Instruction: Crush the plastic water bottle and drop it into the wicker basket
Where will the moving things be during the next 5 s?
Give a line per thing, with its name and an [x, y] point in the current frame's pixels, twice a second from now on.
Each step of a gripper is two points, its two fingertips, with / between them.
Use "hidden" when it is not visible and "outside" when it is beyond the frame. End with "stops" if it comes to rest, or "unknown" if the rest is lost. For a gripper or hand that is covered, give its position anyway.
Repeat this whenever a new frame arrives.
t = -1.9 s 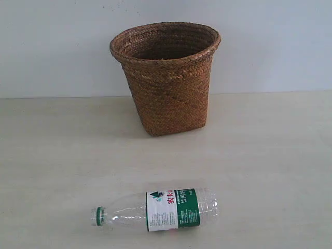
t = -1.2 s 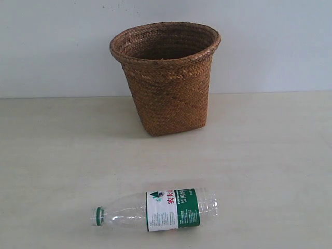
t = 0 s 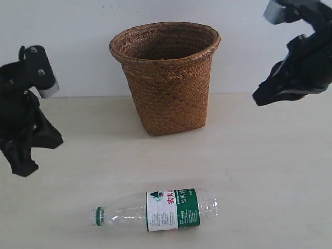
robot's left gripper: [57, 141]/[58, 143] [96, 178]/[89, 218] [103, 194]/[96, 232] [110, 196]/[103, 234] [110, 205]/[107, 228] [110, 208]/[107, 225] [110, 208]/[107, 225] [110, 208]/[108, 225] [111, 208]/[109, 225] [111, 210]/[109, 227] [111, 211]/[110, 228]
robot's right gripper: [254, 102]/[255, 101] [197, 157]/[198, 156] [193, 173]/[193, 173] [193, 175]/[193, 175] [191, 173]/[191, 172] [160, 185]/[160, 184] [146, 197]/[146, 197] [151, 212]/[151, 212] [156, 219]/[156, 219] [158, 215]/[158, 215] [174, 186]/[175, 186]

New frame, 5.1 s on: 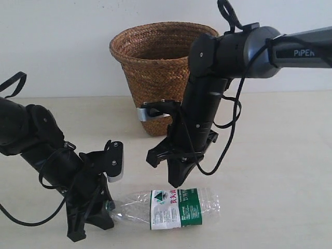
clear plastic water bottle: [161, 209] [160, 212] [159, 213] [160, 212] [162, 210] [184, 164] [180, 105] [168, 46] stops
robot's left gripper: [111, 212]/[110, 228] [111, 212]/[109, 228] [111, 210]/[109, 227] [111, 210]/[110, 227] [111, 211]/[110, 227] [125, 178]/[121, 194] [120, 0]/[145, 34] [132, 40]/[133, 42] [75, 48]/[76, 49] [120, 9]/[121, 10] [153, 35]/[154, 36]
robot's right gripper: [173, 185]/[173, 185] [186, 218]/[187, 218] [183, 227]/[183, 227] [181, 204]/[181, 204] [216, 153]/[216, 153] [290, 137]/[290, 136] [282, 132]/[282, 132] [279, 129]/[279, 129] [277, 126]/[277, 126] [265, 108]/[266, 108] [262, 113]/[263, 113]

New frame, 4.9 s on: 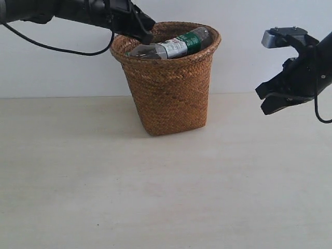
robot's left gripper: [153, 24]/[155, 25] [151, 56]/[152, 57] [149, 23]/[150, 24] [153, 62]/[154, 63] [120, 49]/[121, 50] [73, 50]/[75, 51] [25, 63]/[28, 64] outside outside outside outside
robot's right gripper: [263, 111]/[263, 111] [262, 115]/[262, 115] [262, 114]/[262, 114] [262, 114]/[262, 114] [282, 124]/[282, 124] outside outside outside outside stops

